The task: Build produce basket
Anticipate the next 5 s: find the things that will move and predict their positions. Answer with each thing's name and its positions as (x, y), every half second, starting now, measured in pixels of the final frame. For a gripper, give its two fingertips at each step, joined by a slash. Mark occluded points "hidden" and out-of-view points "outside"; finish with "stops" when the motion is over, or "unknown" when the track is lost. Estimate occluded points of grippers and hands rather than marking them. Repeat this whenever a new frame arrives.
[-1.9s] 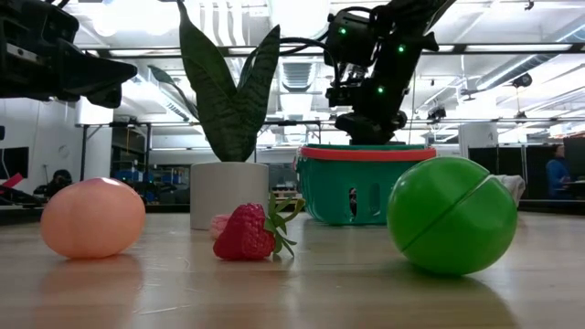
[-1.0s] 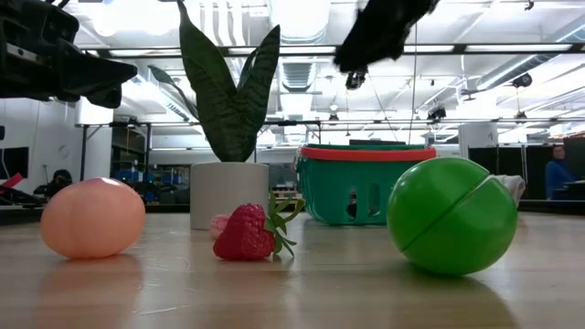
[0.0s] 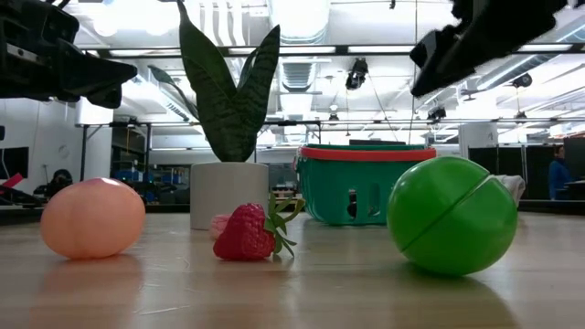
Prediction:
small red berry: hidden hidden hidden hidden hidden hidden hidden hidden (401, 101) (396, 47) (393, 6)
robot's right gripper: (440, 81)/(416, 95) (456, 199)/(429, 196) (451, 226)/(424, 219) (443, 225)/(419, 219) (437, 223)/(426, 221) (450, 228)/(432, 224) (455, 232)/(437, 229) (452, 229)/(441, 227) (425, 152)/(416, 153) (391, 45)/(386, 47) outside

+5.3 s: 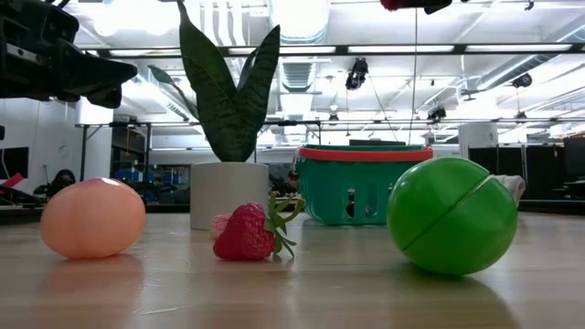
small red berry: (392, 2) (392, 14) (387, 31) (375, 69) (367, 101) hidden hidden hidden hidden hidden (369, 209)
robot's right gripper: (391, 3)/(387, 5) (393, 23)/(390, 25) (386, 30)/(383, 33) (373, 69)/(372, 71) (357, 109)/(359, 112) (335, 135)/(338, 136) (329, 159)/(331, 159) (331, 164)/(334, 164) (343, 171)/(345, 170) (355, 175)/(357, 175) (355, 176)/(358, 174)

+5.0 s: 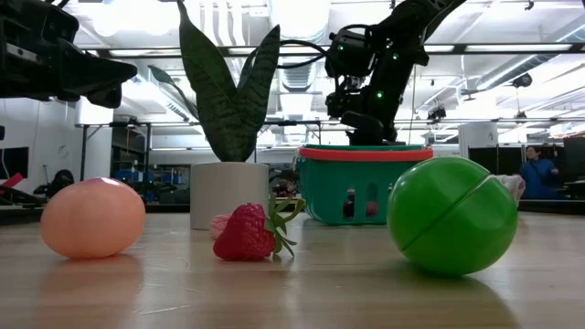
robot's right gripper: (355, 176)/(358, 174) (347, 134)/(355, 137) outside/(376, 5) outside outside outside outside outside outside/(463, 3) (530, 36)/(411, 79) (520, 155)/(406, 148)

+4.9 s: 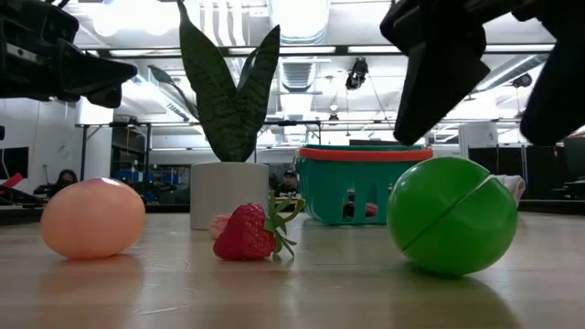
green toy lime: (452, 216) (452, 216) (445, 216) (439, 216) (450, 216) (458, 216) (459, 215) (458, 212) (451, 206) (456, 194) (403, 46)
robot's right gripper: (519, 138)/(406, 137) (515, 218)/(405, 184) (511, 265)/(402, 211) (468, 257)/(384, 207) (449, 248)/(366, 199) (476, 267)/(388, 212) (480, 267)/(392, 212) (480, 260)/(393, 208) (460, 244)/(406, 212) (465, 226)/(414, 198) (404, 68)/(377, 65)

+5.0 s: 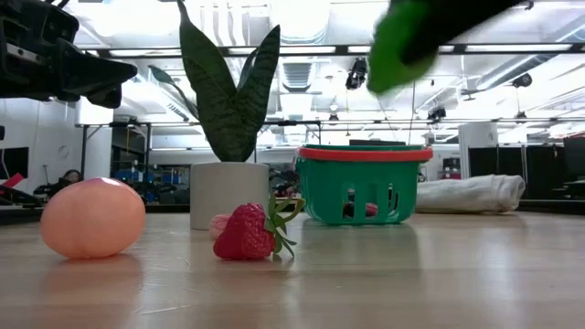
green toy lime: (403, 46) (364, 16) (346, 47) (343, 78) (352, 112) (352, 131) (352, 133) (356, 151) hidden hidden hidden
robot's right gripper: (404, 68)/(377, 65) (361, 15)/(349, 20) (342, 50)/(334, 53) (336, 77)/(332, 81) (348, 116)/(345, 118) (343, 133)/(343, 135) (340, 134)/(347, 137) (339, 141)/(351, 143) (337, 159)/(348, 158) (337, 167)/(348, 165) (337, 167)/(348, 165)

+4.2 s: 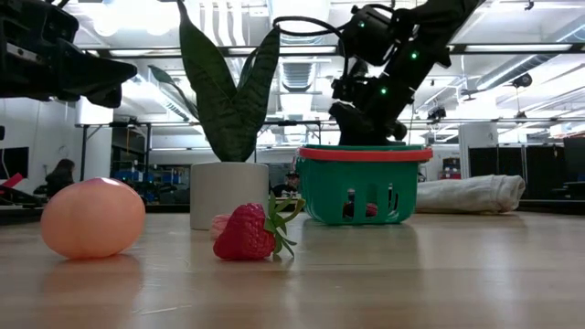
robot's right gripper: (338, 165)/(349, 164) (337, 167)/(348, 165) (336, 167)/(349, 165) (329, 147)/(340, 146) (352, 23)/(346, 41) (418, 29)/(407, 41) (391, 87)/(391, 87) (416, 91)/(416, 91) (449, 79)/(449, 79) (465, 60)/(465, 60) (471, 70)/(471, 70)

